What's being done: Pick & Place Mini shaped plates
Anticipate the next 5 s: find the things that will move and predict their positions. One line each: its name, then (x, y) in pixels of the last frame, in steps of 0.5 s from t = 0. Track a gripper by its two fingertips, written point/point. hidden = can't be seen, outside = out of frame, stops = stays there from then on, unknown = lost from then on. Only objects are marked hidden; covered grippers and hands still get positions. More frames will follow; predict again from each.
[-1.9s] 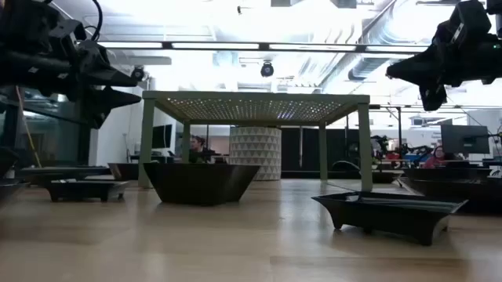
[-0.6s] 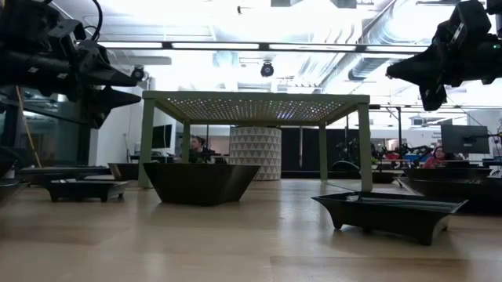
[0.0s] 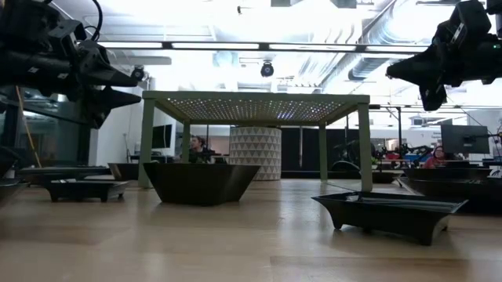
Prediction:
robot's right gripper: (387, 72)/(386, 72) (387, 72)/(386, 72) (387, 72)/(386, 72) (387, 72)/(386, 72) (404, 74)/(404, 74) (444, 86)/(444, 86) (464, 125)/(472, 126) (458, 161)/(467, 161) (452, 173)/(458, 171) (451, 174)/(455, 173) (454, 174)/(455, 173)

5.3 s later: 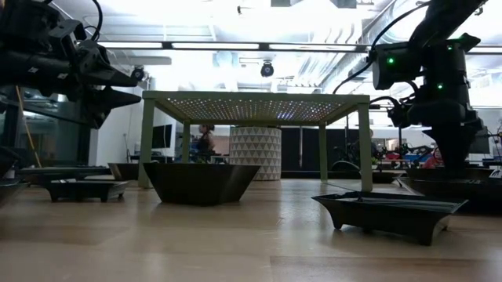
black rectangular dish: (447, 178) (446, 166) (424, 121) (377, 67) (325, 79) (304, 94) (300, 100) stops
robot's right gripper: (455, 173)/(455, 173) (454, 156)/(454, 156) (437, 115)/(437, 115) (389, 68)/(389, 68) (334, 78)/(334, 78) (321, 96)/(321, 96) (320, 97)/(320, 97) (318, 96)/(321, 98) (356, 92)/(360, 95) (399, 125)/(406, 125) (381, 141)/(384, 140)

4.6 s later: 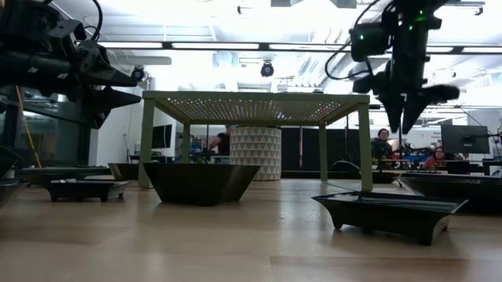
black hexagonal dish: (380, 177) (380, 177) (380, 177) (380, 177) (380, 177) (380, 177) (380, 176) (376, 160) (370, 119) (345, 83) (309, 55)
robot's right gripper: (395, 133)/(404, 134) (383, 144)/(383, 143) (394, 164)/(387, 161) (391, 173)/(384, 169) (387, 179)/(382, 175) (386, 178)/(385, 177) (387, 176)/(387, 176) (382, 158)/(382, 158) (376, 117)/(376, 117) (355, 75)/(355, 75) (324, 52)/(324, 52)

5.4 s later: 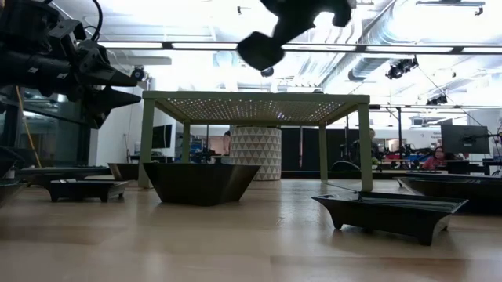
black hexagonal dish: (260, 51) (251, 66) (241, 81) (239, 89) (240, 94) stops
robot's right gripper: (274, 50)/(274, 50) (262, 76)/(262, 76) (257, 80)/(257, 80) (254, 86)/(254, 86) (257, 95)/(257, 95) (262, 97)/(258, 95) (274, 70)/(267, 68) (346, 48)/(343, 51) (401, 71)/(404, 77) (433, 120)/(439, 121) (413, 156)/(420, 155)

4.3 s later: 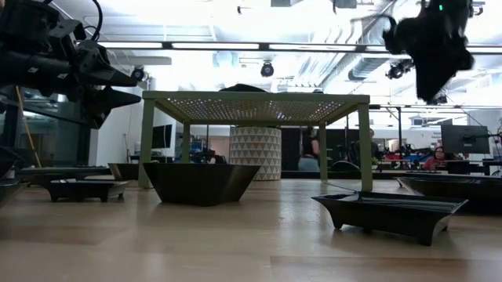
robot's right gripper: (421, 99)/(427, 102) (418, 140)/(424, 142) (410, 171)/(417, 168) (407, 159)/(415, 157) (432, 152)/(444, 150) (434, 161)/(448, 160) (421, 165)/(434, 165) (394, 170)/(407, 172) (394, 166)/(405, 168) (412, 169)/(423, 169) (429, 169)/(442, 168)

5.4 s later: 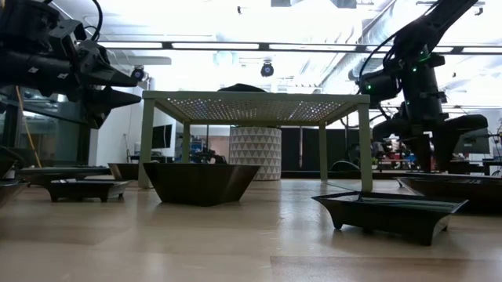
small black footed tray: (415, 183) (415, 183) (414, 182) (413, 177) (411, 164) (409, 151) (394, 130) (372, 103) (349, 77) (335, 79) (323, 88)
robot's right gripper: (432, 172)/(445, 170) (429, 182)/(442, 180) (431, 182)/(436, 182) (431, 177)/(431, 177) (430, 167)/(431, 167) (425, 151)/(425, 151) (413, 120)/(413, 120) (377, 88)/(377, 88) (357, 75)/(357, 75) (346, 83)/(346, 83) (333, 90)/(333, 90)

